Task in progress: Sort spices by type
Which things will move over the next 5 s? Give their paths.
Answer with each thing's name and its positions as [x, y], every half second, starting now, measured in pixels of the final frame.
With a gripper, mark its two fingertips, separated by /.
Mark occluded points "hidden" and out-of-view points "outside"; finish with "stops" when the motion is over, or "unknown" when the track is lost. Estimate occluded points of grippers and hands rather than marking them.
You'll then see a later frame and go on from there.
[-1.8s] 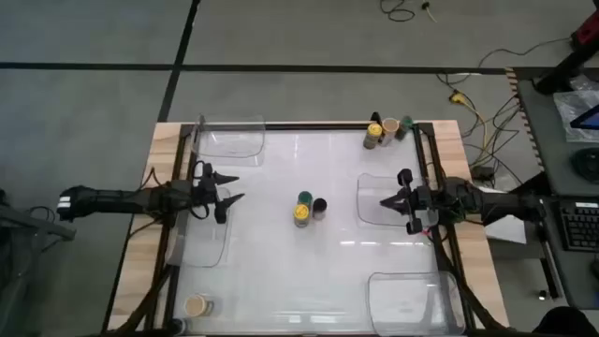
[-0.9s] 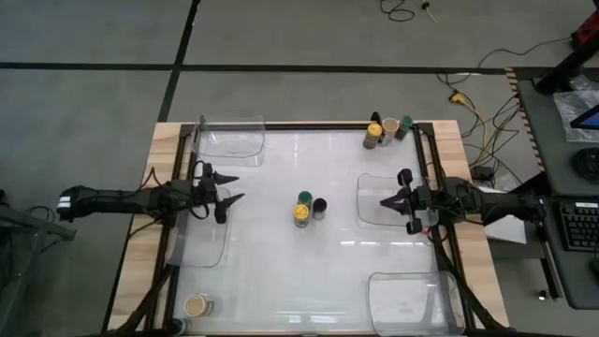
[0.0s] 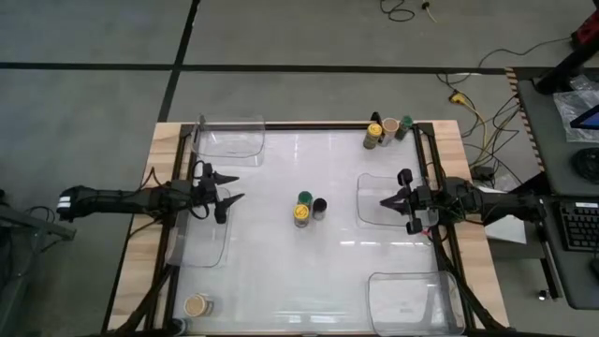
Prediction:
robot's right gripper: [378, 205]/[378, 205] [380, 202]/[380, 202] [388, 194]/[388, 194] [364, 194]/[364, 194] [342, 201]/[343, 198] [317, 212]/[323, 200] [309, 211]/[315, 193] [315, 212]/[318, 193] [315, 221]/[315, 200] [320, 219]/[319, 200] [320, 218]/[319, 202]

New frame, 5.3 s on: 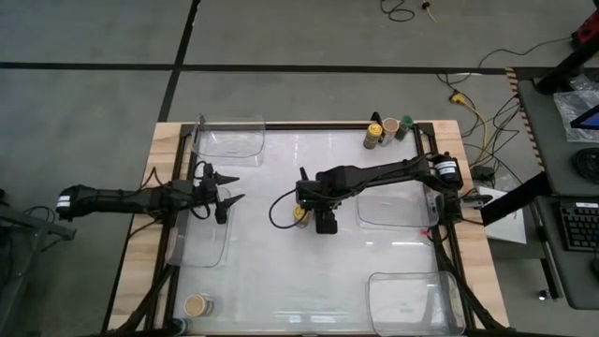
robot's right gripper: [319, 215]/[319, 204] [323, 211]/[326, 200] [363, 197]/[372, 189] [383, 210]/[395, 206] [371, 205]/[383, 203] [368, 208]/[379, 207] [365, 211]/[377, 210] [363, 212]/[377, 211] [358, 210]/[378, 208] [348, 195]/[368, 188] [313, 196]/[324, 180]

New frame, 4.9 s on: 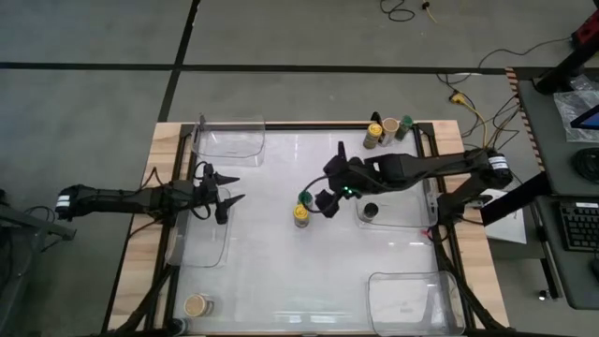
green-lidded spice jar: [305, 201] [305, 201] hidden hidden hidden hidden hidden hidden hidden hidden [360, 292]
robot's right gripper: [316, 196]/[329, 180] [302, 201]/[310, 184] [301, 200]/[311, 184] [296, 200]/[312, 187] [295, 203]/[313, 192] [296, 202]/[313, 192] [299, 200]/[310, 193] [296, 196]/[306, 190] [291, 188]/[300, 178] [311, 245]/[315, 232] [362, 299]/[365, 283]

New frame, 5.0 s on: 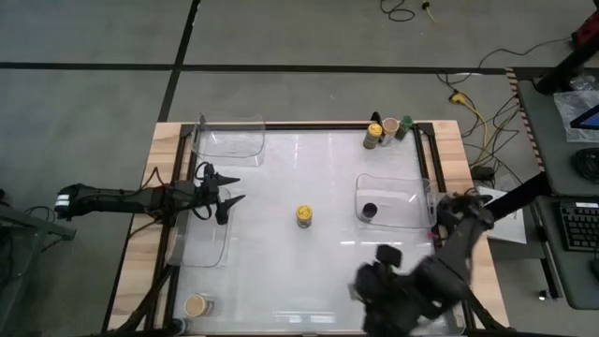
green-lidded spice jar: [360, 292] [388, 315] [392, 319] hidden [388, 311] [386, 316] [387, 319] stops
robot's right gripper: [362, 299]/[365, 283] [390, 322]/[393, 306] [397, 316]/[401, 301] [394, 306]/[398, 293] [386, 314]/[390, 302] [383, 321]/[387, 308] [388, 325]/[393, 312] [388, 326]/[393, 312] [387, 330]/[394, 312] [386, 323]/[393, 304] [383, 310]/[389, 295]

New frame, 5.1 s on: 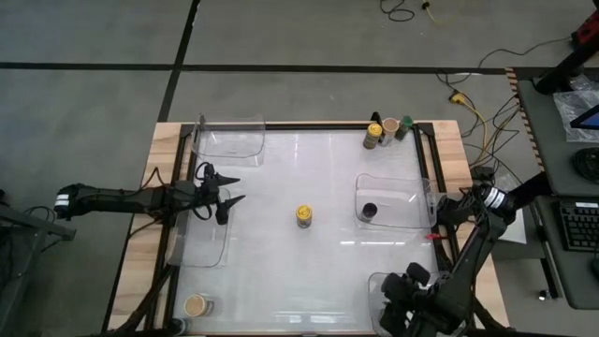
robot's right gripper: [385, 303]/[392, 290] [391, 305]/[394, 297] [388, 308]/[390, 302] [386, 298]/[390, 287] [363, 255]/[369, 244] [351, 186]/[363, 177] [395, 136]/[415, 136] [402, 123]/[419, 129] [400, 122]/[418, 129] [397, 115]/[414, 125] [397, 117]/[412, 126]

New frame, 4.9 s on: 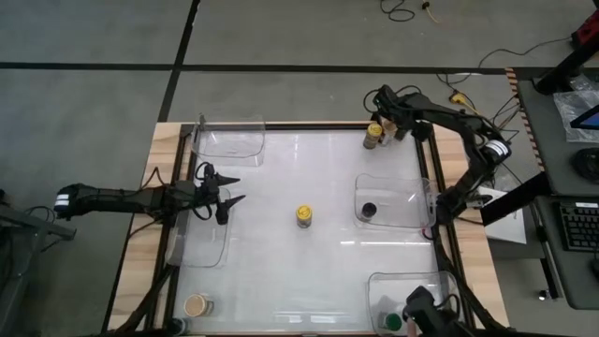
green-lidded spice jar: [403, 128] [402, 128] [402, 128] [403, 126] [404, 122] [397, 106] [380, 152] [368, 218] [399, 276] [412, 303] [413, 310]
robot's right gripper: [398, 118]/[413, 127] [397, 117]/[409, 125] [400, 119]/[410, 126] [401, 119]/[410, 126] [401, 112]/[411, 118] [400, 98]/[412, 100] [379, 148]/[389, 143] [369, 221]/[373, 209] [401, 287]/[397, 271] [420, 315]/[416, 298] [415, 321]/[414, 305]

